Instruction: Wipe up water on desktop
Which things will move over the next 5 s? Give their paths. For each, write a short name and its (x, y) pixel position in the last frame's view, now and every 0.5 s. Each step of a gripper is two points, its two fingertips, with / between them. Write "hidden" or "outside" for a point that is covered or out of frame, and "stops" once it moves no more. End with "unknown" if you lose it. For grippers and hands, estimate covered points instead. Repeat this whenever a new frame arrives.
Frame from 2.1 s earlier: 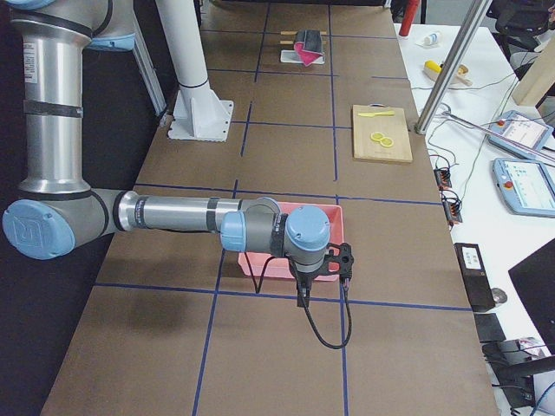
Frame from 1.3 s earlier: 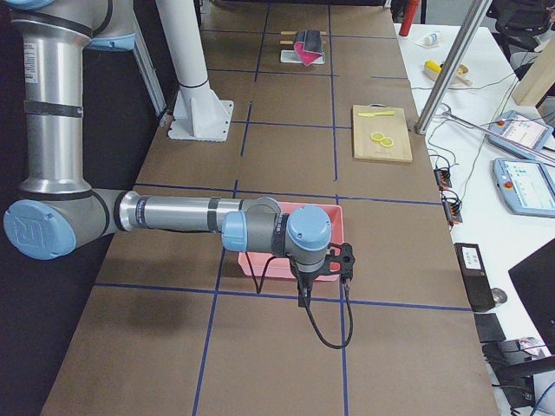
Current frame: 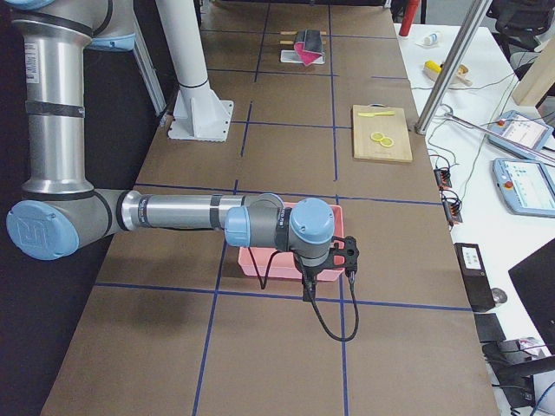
grey and pink cloth: (309, 47) (309, 47) (309, 47) (309, 47) (309, 47) (309, 47) (312, 45) (315, 43) (318, 44) (322, 47) (325, 49)
robot's left gripper: (311, 3)/(310, 7) (313, 20)/(313, 25) (314, 28)/(313, 33) (313, 31)/(312, 35) (312, 32)/(312, 36) (312, 34)/(312, 36) (312, 35)/(312, 35) (315, 30)/(315, 30) (327, 16)/(327, 16) (333, 14)/(333, 14) (330, 29)/(330, 29)
robot's right gripper: (309, 261)/(308, 293) (317, 254)/(318, 286) (320, 248)/(322, 280) (322, 246)/(324, 277) (322, 245)/(324, 276) (322, 243)/(324, 275) (322, 244)/(324, 275) (323, 239)/(323, 270) (328, 212)/(331, 242) (335, 167)/(341, 191) (333, 116)/(341, 136)

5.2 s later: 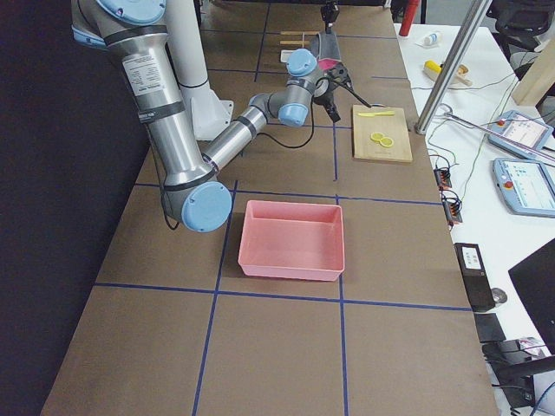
grey and pink cloth: (326, 50) (326, 63) (321, 71) (314, 78) (309, 85) (307, 86) (305, 86) (304, 87) (302, 92) (301, 97) (296, 112)
robot's left gripper: (327, 35)/(327, 35) (327, 49)/(327, 49) (320, 61)/(320, 61) (314, 66)/(314, 66) (309, 68)/(310, 68) (307, 69)/(307, 69) (307, 69)/(307, 69) (307, 69)/(307, 69) (306, 65)/(312, 65) (321, 48)/(329, 47) (340, 25)/(344, 26)
robot's right gripper: (329, 103)/(338, 122) (308, 82)/(319, 97) (293, 77)/(305, 91) (288, 77)/(300, 91) (286, 78)/(298, 91) (287, 77)/(299, 90) (293, 81)/(296, 85) (294, 81)/(295, 81) (295, 79)/(295, 80) (294, 84)/(295, 84) (295, 93)/(295, 93)

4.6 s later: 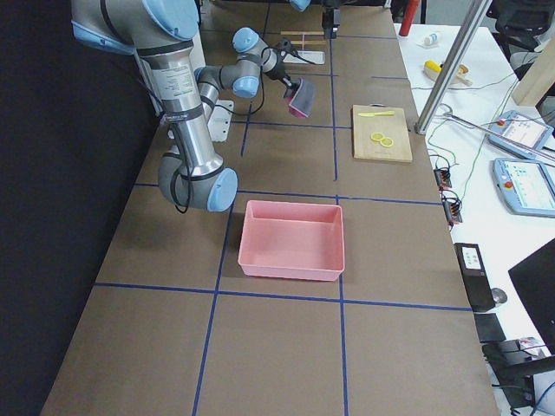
grey and pink cloth: (301, 98) (295, 116) (289, 133) (291, 147) (300, 158) (310, 168) (314, 173) (311, 171) (282, 160) (276, 158) (283, 163)
robot's left gripper: (324, 44)/(331, 43) (344, 20)/(348, 21) (343, 3)/(343, 10) outside/(330, 6) outside/(325, 4) outside/(325, 4) outside/(325, 4) outside/(324, 3) outside/(325, 2) stops
robot's right gripper: (294, 85)/(294, 86) (295, 96)/(295, 97) (289, 116)/(289, 116) (280, 137)/(280, 137) (284, 157)/(284, 157) (312, 172)/(313, 172) (325, 175)/(325, 176) (305, 165)/(306, 166) (278, 154)/(278, 155) (262, 149)/(262, 150) (271, 156)/(271, 157)

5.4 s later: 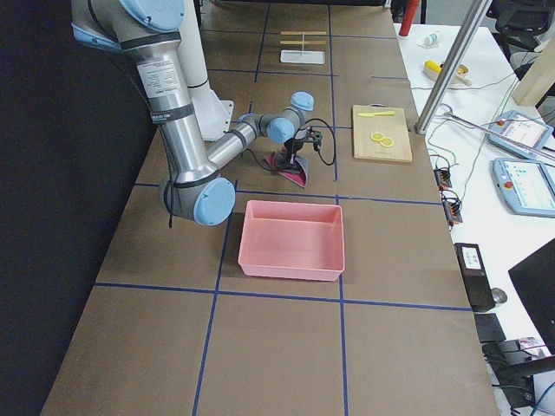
grey and pink cloth: (289, 167) (304, 161) (320, 156) (315, 159) (306, 176) (300, 209) (294, 237) stops
robot's left gripper: outside outside outside outside outside outside outside/(311, 1) outside stops
robot's right gripper: (290, 169)/(290, 169) (311, 165)/(311, 165) (322, 146)/(322, 147) (314, 137)/(314, 138) (299, 170)/(299, 170) (297, 189)/(297, 191) (300, 180)/(301, 200) (303, 195)/(304, 223) (309, 222)/(309, 251) (314, 239)/(314, 269) (307, 265)/(305, 296)

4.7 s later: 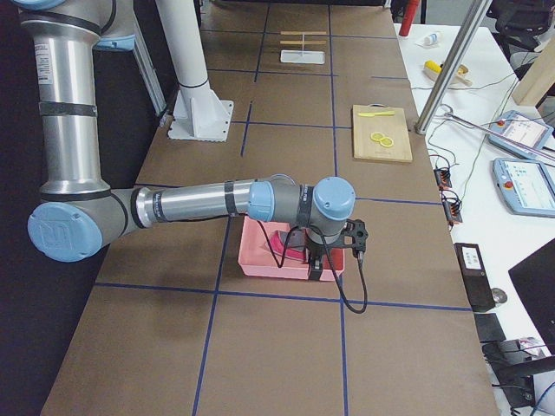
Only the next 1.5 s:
robot's right gripper: (311, 251)/(309, 281) (305, 271)/(302, 304) stops

